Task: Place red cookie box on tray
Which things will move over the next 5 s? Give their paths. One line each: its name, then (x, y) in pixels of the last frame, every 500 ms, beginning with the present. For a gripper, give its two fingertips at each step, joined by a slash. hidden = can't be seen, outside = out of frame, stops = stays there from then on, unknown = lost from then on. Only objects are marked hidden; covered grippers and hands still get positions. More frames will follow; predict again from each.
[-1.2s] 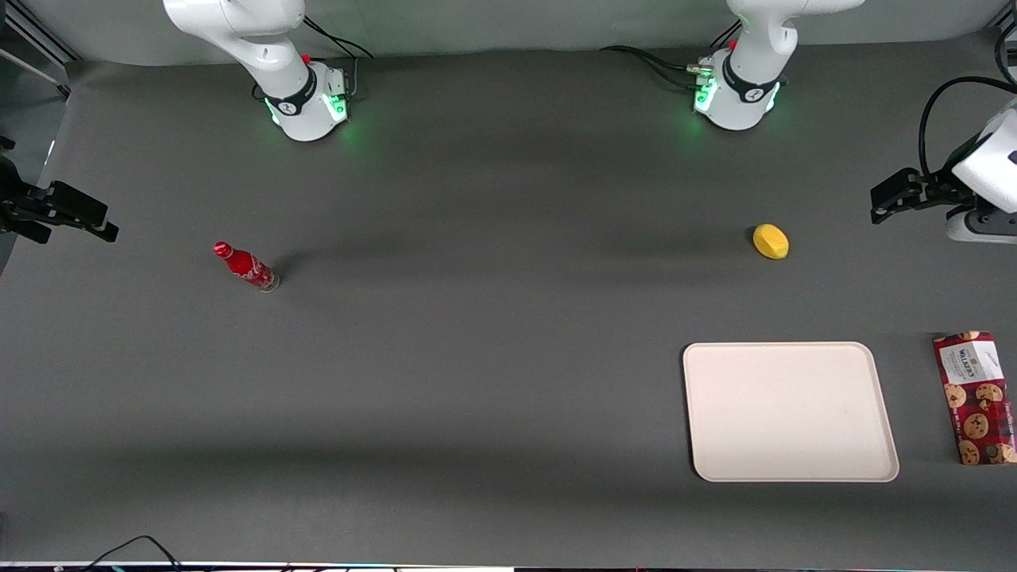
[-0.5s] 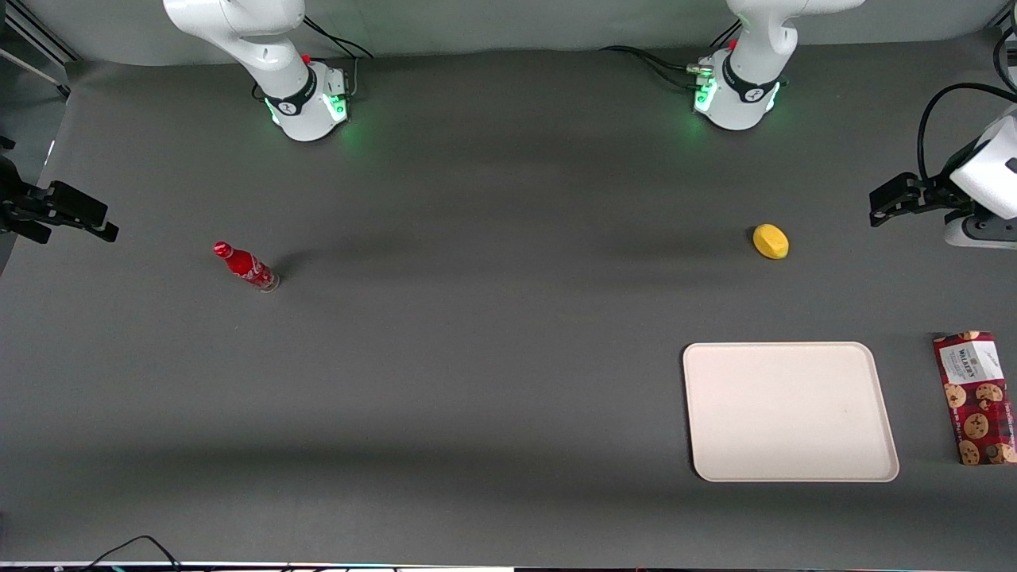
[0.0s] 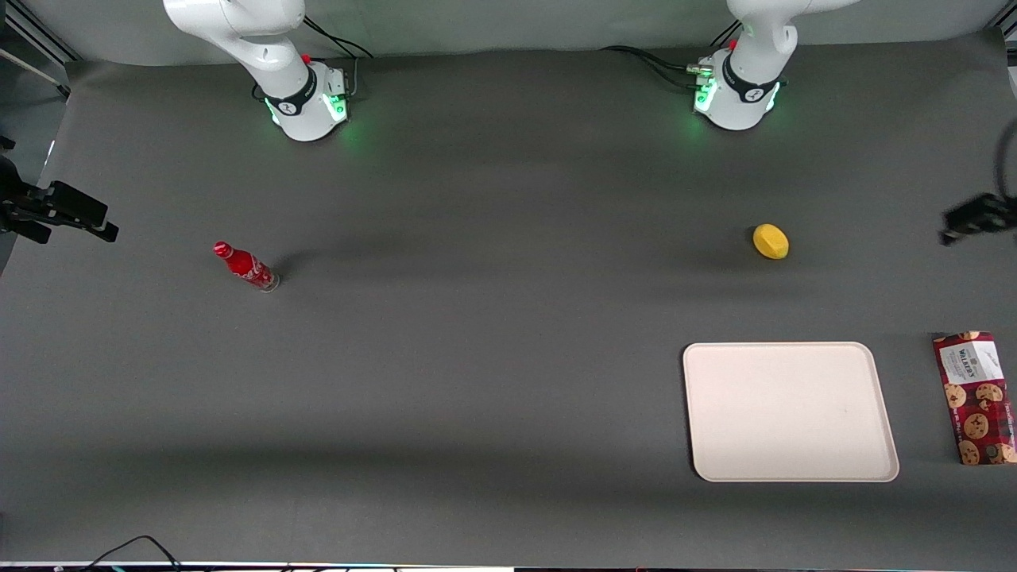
red cookie box: (976, 397) (976, 397) (976, 397) (976, 397) (976, 397) (972, 398) (981, 401) (1008, 369) (998, 325) (944, 348) (891, 382)
gripper: (945, 239)/(1015, 242) (1013, 306)/outside (988, 363)/outside (962, 379)/(1013, 380) (941, 383)/(988, 385) (948, 386)/(975, 389) (972, 394)/(977, 395) outside outside (927, 344)/(932, 345) (881, 373)/(885, 373)

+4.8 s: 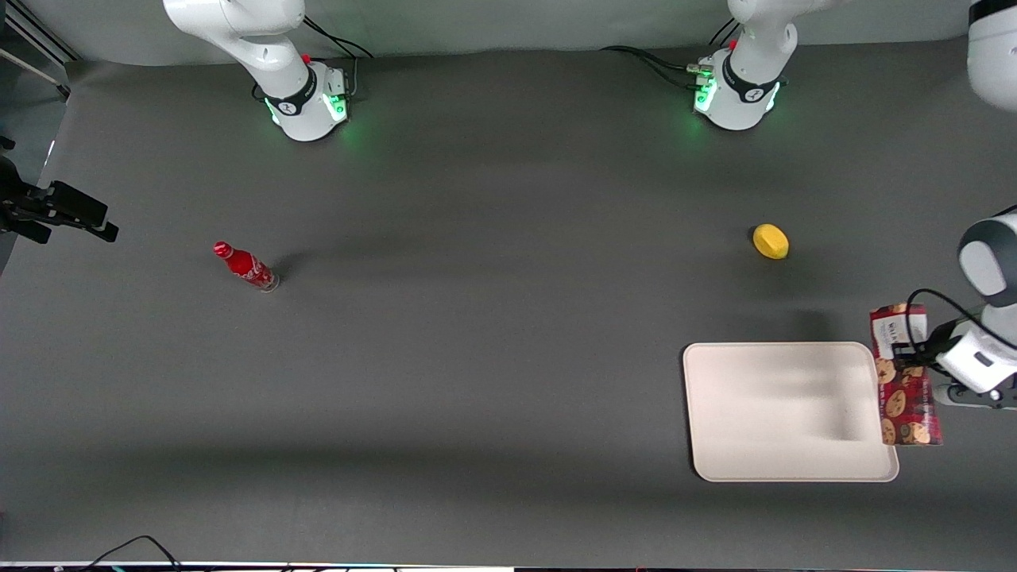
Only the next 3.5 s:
red cookie box: (906, 375) (871, 391) stops
gripper: (899, 364)/(904, 364) (863, 383)/(867, 383) (862, 388)/(866, 388) (852, 388)/(877, 388) (850, 381)/(898, 383) (883, 310)/(941, 316) (876, 221)/(940, 224) (840, 200)/(905, 201)

